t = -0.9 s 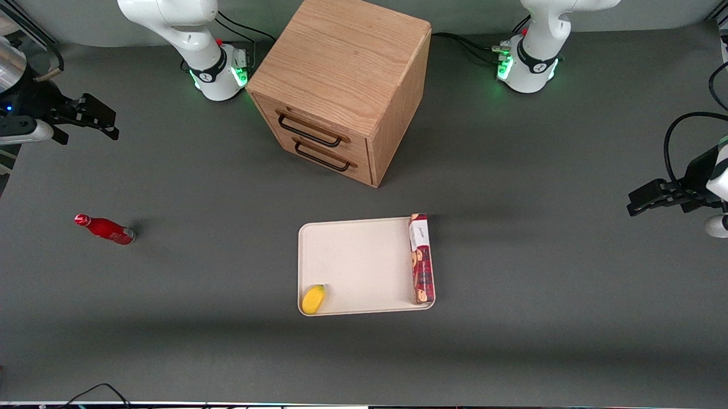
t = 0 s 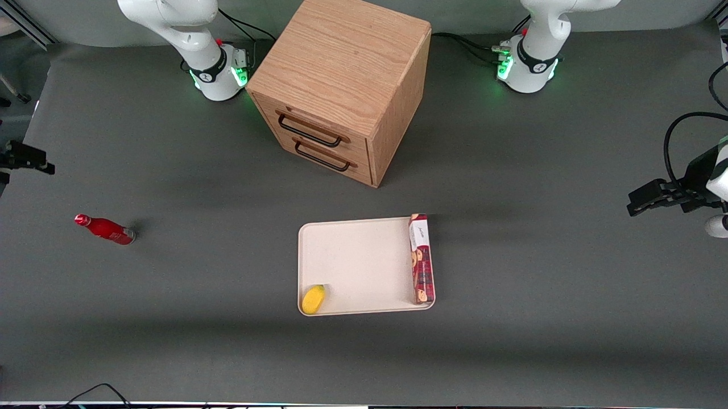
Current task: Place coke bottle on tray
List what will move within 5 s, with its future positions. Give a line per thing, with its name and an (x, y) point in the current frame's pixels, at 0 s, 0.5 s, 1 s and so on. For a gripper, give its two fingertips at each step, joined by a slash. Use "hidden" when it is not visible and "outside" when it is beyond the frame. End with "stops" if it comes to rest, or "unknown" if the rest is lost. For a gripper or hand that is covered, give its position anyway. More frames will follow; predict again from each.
red coke bottle: (107, 229) (107, 229) (107, 229) (107, 229) (96, 227) (101, 208) (144, 198) (243, 219) (304, 235) (309, 240) (309, 240)
gripper: (12, 179)/(54, 171) (43, 218)/(79, 208) (64, 227)/(98, 217) (77, 225)/(95, 220) (75, 225)/(87, 221) (20, 201)/(36, 195) (134, 172)/(149, 170) (258, 199)/(271, 202) (294, 226)/(305, 230) (291, 229)/(310, 237) (231, 200)/(272, 210)

